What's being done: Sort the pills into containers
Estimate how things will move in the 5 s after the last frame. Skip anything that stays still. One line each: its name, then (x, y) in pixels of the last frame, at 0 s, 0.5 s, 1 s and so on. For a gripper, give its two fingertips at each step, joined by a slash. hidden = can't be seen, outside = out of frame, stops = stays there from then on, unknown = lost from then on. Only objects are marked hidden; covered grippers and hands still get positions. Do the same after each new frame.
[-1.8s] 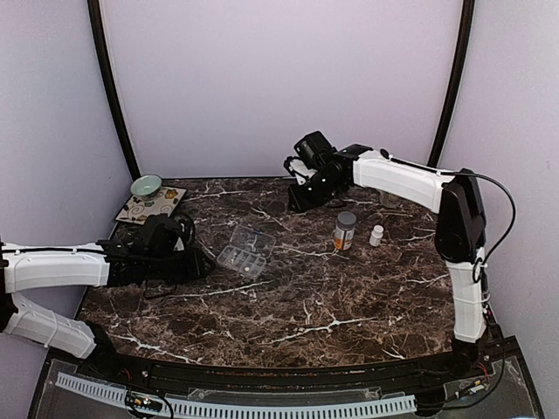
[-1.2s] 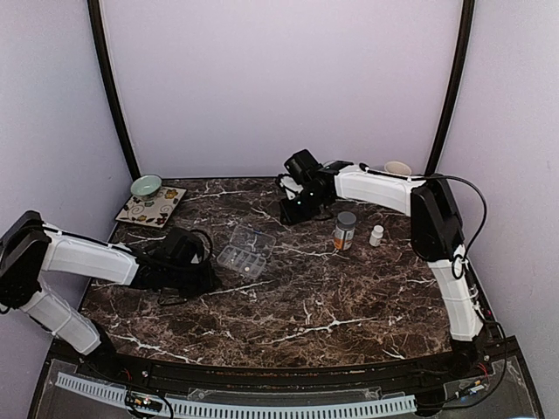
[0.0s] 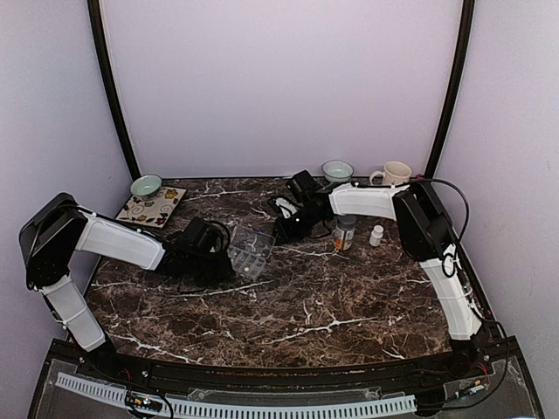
clear plastic pill organizer: (247, 251) (248, 252) (248, 252) (246, 254) (244, 258) stops
robot's left gripper: (228, 274)/(233, 273) (226, 272)/(230, 271) (226, 272)/(230, 270) (226, 272)/(230, 270) (225, 271)/(230, 269) (226, 271)/(230, 269) (218, 277)/(222, 275) (217, 266)/(223, 262) (223, 265)/(225, 264) stops
robot's right gripper: (272, 242)/(277, 241) (270, 240)/(275, 239) (263, 239)/(268, 238) (257, 243)/(262, 242) (250, 253)/(255, 251) (245, 261)/(251, 259) (244, 271)/(250, 268) (243, 270)/(250, 267) (243, 268)/(252, 264) (247, 259)/(257, 254) (245, 257)/(255, 253)

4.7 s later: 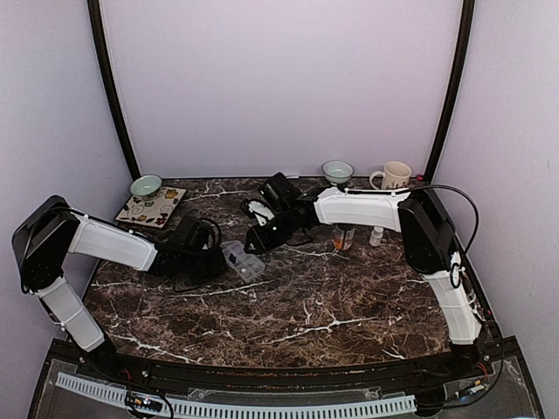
clear plastic pill organizer: (243, 261) (242, 261) (242, 261) (243, 261) (244, 260) (245, 260) (248, 259) (251, 257) (254, 257) (256, 257) (258, 257)
robot's left gripper: (227, 269)/(227, 269) (225, 269)/(225, 268) (224, 265)/(224, 265) (227, 271)/(228, 271) (231, 269)/(231, 269) (231, 268)/(231, 268) (231, 262)/(231, 261) (235, 258)/(235, 258) (239, 252)/(239, 252) (244, 248)/(244, 248) (246, 247)/(246, 247)
robot's right gripper: (246, 251)/(257, 247) (243, 263)/(253, 259) (241, 267)/(250, 263) (240, 267)/(249, 263) (239, 266)/(248, 262) (240, 265)/(250, 260) (253, 251)/(264, 247) (263, 248)/(269, 246) (263, 252)/(268, 251) (266, 255)/(271, 254) (266, 257)/(271, 256)

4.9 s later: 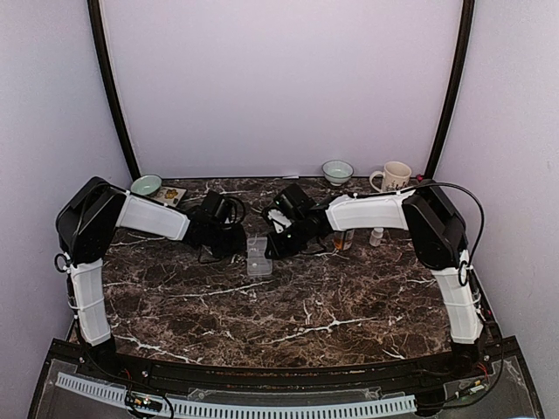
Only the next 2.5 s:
robot's left gripper: (246, 247)/(246, 247) (247, 246)/(247, 246) (241, 244)/(241, 244) (190, 201)/(200, 198) (147, 184)/(168, 180) (137, 200)/(161, 198)
robot's right gripper: (267, 256)/(271, 255) (264, 260)/(272, 258) (264, 250)/(276, 246) (291, 199)/(313, 193) (354, 178)/(390, 175) (373, 182)/(410, 181)

